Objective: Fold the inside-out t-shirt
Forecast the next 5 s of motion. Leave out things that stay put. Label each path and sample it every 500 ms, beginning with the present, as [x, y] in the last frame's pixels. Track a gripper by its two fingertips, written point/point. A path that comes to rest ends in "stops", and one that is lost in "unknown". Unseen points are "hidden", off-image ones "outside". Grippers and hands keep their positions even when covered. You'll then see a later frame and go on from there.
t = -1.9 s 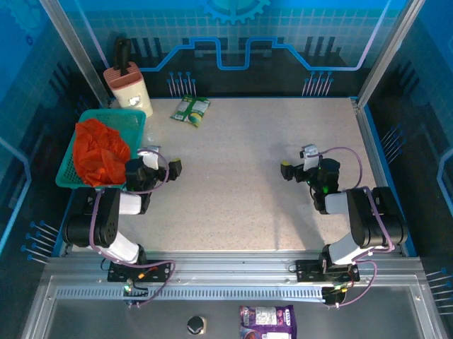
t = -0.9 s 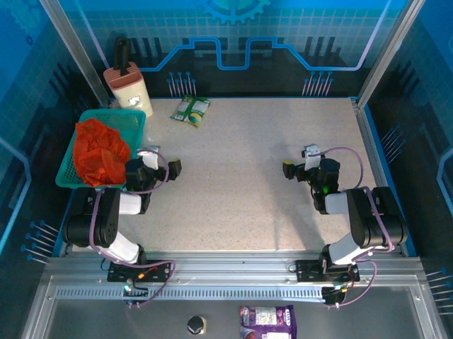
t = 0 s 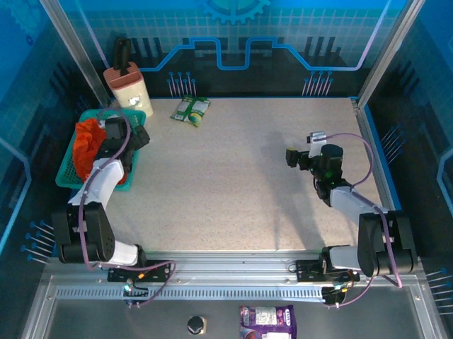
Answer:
orange t-shirt: [100, 154] [100, 154] [101, 155] [101, 149] [117, 141] [165, 144] [210, 169] [211, 171] [213, 171] stops
robot's left gripper: [116, 145]/[139, 133] [90, 158]/[108, 140] [102, 160]/[107, 154] [102, 129]/[102, 128] [122, 78]/[122, 78] [225, 88]/[225, 88] [263, 134]/[268, 135] [228, 133]/[235, 133] [200, 144]/[208, 142] [183, 153]/[194, 150] [179, 153]/[191, 151]
robot's right gripper: [291, 149]/[315, 146] [286, 151]/[310, 147] [280, 154]/[303, 149] [271, 150]/[295, 141] [274, 141]/[301, 131] [283, 137]/[309, 131] [287, 142]/[308, 143] [247, 173]/[264, 172] [269, 162]/[284, 165] [278, 160]/[284, 160] [291, 160]/[291, 160]

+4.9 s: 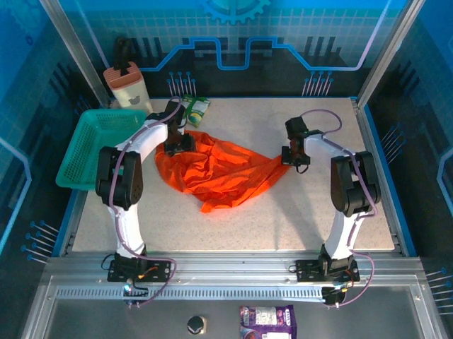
orange t-shirt: [215, 170] [216, 169] [232, 171] [249, 172] [256, 174] [253, 174] [254, 174] [254, 174] [255, 174] [243, 169] [241, 169]
robot's left gripper: [180, 152]/[191, 150] [184, 155]/[185, 155] [175, 96]/[175, 95] [169, 121]/[169, 121] [182, 163]/[190, 159] [195, 173]/[207, 170] [201, 177]/[205, 176] [212, 159]/[213, 159] [213, 156]/[214, 156] [193, 146]/[193, 146] [191, 145]/[191, 145]
robot's right gripper: [291, 163]/[291, 163] [292, 154]/[293, 154] [332, 92]/[332, 92] [354, 100]/[354, 100] [313, 140]/[324, 143] [285, 188]/[299, 190] [288, 192]/[292, 193] [239, 174]/[253, 173] [217, 170]/[217, 170] [252, 164]/[262, 164] [299, 166]/[309, 170]

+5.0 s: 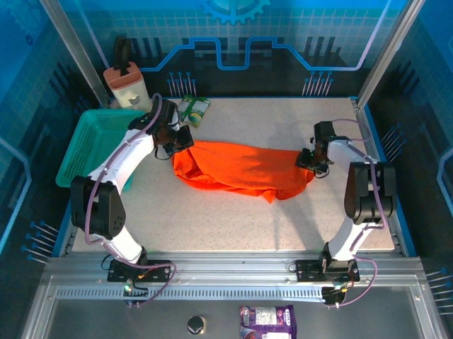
orange t-shirt: [241, 169] [242, 169] [242, 169] [245, 161] [268, 122] [272, 127] [263, 153] [263, 153] [263, 153] [263, 150] [265, 148]
robot's left gripper: [191, 145]/[191, 145] [190, 144]/[190, 144] [190, 144]/[190, 144] [190, 143]/[191, 143] [213, 77]/[214, 77] [213, 90]/[219, 85] [202, 116]/[210, 111] [222, 151]/[230, 148] [218, 154]/[227, 150] [219, 154]/[227, 152] [235, 162]/[246, 169]
robot's right gripper: [299, 166]/[309, 170] [305, 155]/[306, 156] [303, 150]/[310, 153] [307, 150]/[307, 151] [349, 96]/[350, 96] [260, 126]/[261, 126] [239, 160]/[248, 156] [255, 192]/[260, 187] [256, 195]/[264, 194] [257, 183]/[258, 183] [260, 153]/[260, 153]

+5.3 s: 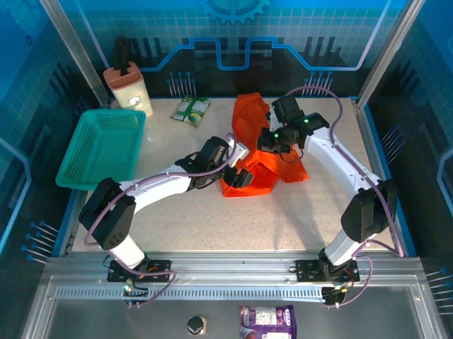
orange t-shirt: [265, 148] [266, 147] [266, 146] [254, 126] [231, 143] [230, 156] [230, 154] [244, 150] [279, 162] [270, 167] [264, 163]
robot's left gripper: [236, 164]/[250, 176] [223, 160]/[243, 174] [228, 166]/[235, 171] [223, 114]/[223, 114] [238, 129]/[239, 129] [240, 137]/[240, 137] [238, 133]/[239, 134] [235, 132]/[235, 132] [244, 140]/[244, 140] [247, 141]/[247, 141] [243, 134]/[243, 135]
robot's right gripper: [259, 148]/[259, 148] [258, 139]/[259, 140] [265, 135]/[265, 136] [265, 94]/[265, 94] [298, 128]/[299, 128] [264, 158]/[265, 158] [226, 169]/[227, 169] [262, 134]/[263, 135] [296, 157]/[299, 158] [265, 173]/[273, 174] [270, 169]/[286, 171]

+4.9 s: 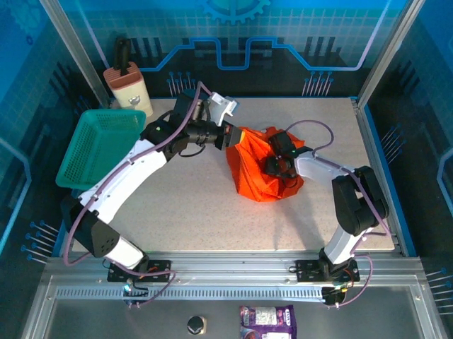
orange t-shirt: [265, 163] [260, 162] [254, 163] [246, 160] [235, 165] [234, 172] [233, 171] [230, 168] [227, 168] [224, 178] [223, 183]
robot's left gripper: [243, 135]/[244, 135] [240, 133]/[241, 133] [226, 138]/[226, 138] [201, 154]/[201, 154] [184, 156]/[184, 156] [208, 151]/[217, 151] [242, 166]/[252, 169] [245, 165]/[249, 167] [215, 155]/[215, 155] [211, 158]/[211, 158] [213, 166]/[213, 166]
robot's right gripper: [270, 170]/[284, 171] [274, 173]/[279, 173] [268, 158]/[268, 158] [268, 144]/[268, 143] [265, 154]/[265, 154] [266, 165]/[275, 166] [261, 170]/[273, 170] [262, 174]/[262, 175] [278, 165]/[278, 165] [287, 171]/[290, 172] [248, 167]/[258, 167]

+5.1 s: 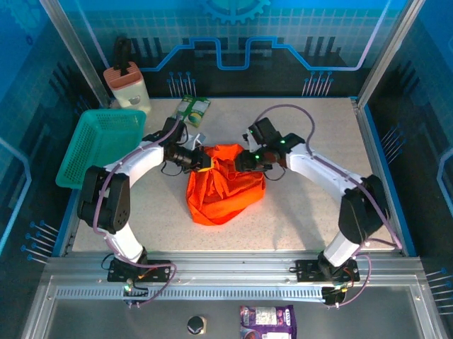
orange t-shirt: [223, 184] [223, 184] [223, 185] [223, 184] [223, 181] [224, 183] [225, 185] [231, 185] [235, 185] stops
robot's left gripper: [213, 167]/[213, 167] [211, 170]/[211, 170] [211, 169]/[211, 169] [209, 169]/[209, 169] [204, 163]/[205, 163] [207, 163]/[207, 163] [212, 164]/[212, 164] [196, 161]/[204, 159] [202, 163]/[211, 161] [203, 171]/[210, 171] [194, 182]/[203, 184]
robot's right gripper: [238, 167]/[248, 167] [220, 171]/[225, 170] [222, 171]/[227, 170] [227, 167]/[227, 166] [276, 124]/[277, 124] [231, 160]/[240, 158] [214, 172]/[225, 167] [247, 163]/[248, 163] [265, 170]/[265, 170] stops

